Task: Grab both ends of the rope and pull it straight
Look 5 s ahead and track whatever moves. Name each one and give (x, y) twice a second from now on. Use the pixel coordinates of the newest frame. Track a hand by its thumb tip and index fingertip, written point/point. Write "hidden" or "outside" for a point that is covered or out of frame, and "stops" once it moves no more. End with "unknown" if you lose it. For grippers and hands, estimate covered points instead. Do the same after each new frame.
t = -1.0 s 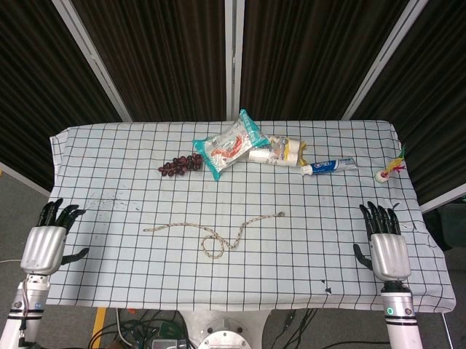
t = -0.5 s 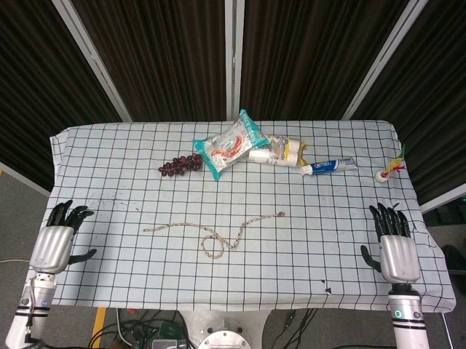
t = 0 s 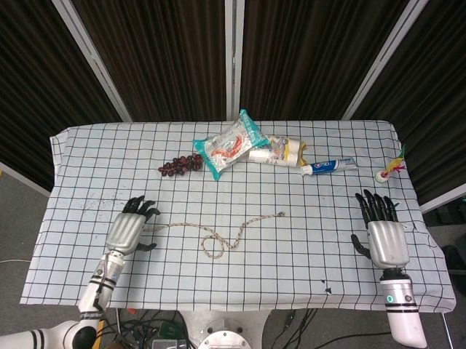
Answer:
left robot hand: (156, 244)/(159, 214) (165, 237)/(165, 217) (162, 232)/(163, 220) (161, 229)/(161, 224) stops
right robot hand: (353, 235)/(356, 193) (333, 230)/(333, 192) (332, 229)/(332, 191) (332, 228)/(332, 192) (332, 229)/(332, 193) (331, 229)/(331, 193) (323, 228)/(320, 196) (288, 224)/(282, 200) (277, 219)/(271, 203) (274, 218)/(270, 208) (274, 218)/(271, 212)

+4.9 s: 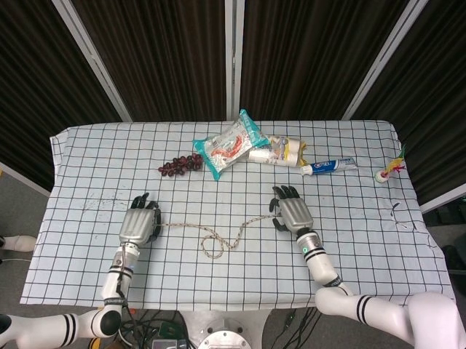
beige braided rope: (216, 234) (216, 234) (216, 235) (217, 235) (222, 233) (227, 230) (231, 230) stops
left robot hand: (159, 226)/(159, 223) (158, 226)/(158, 223) (158, 226)/(158, 223) (155, 225)/(155, 222) (144, 224)/(144, 221) (132, 225)/(132, 222) (126, 226)/(126, 224) (124, 226)/(124, 223) (124, 228)/(124, 225) (125, 229)/(125, 225) (123, 225)/(122, 206)
right robot hand: (274, 218)/(271, 212) (274, 217)/(272, 214) (275, 217)/(273, 214) (280, 218)/(279, 215) (301, 225)/(300, 222) (323, 230)/(322, 227) (334, 232)/(334, 229) (340, 234)/(340, 231) stops

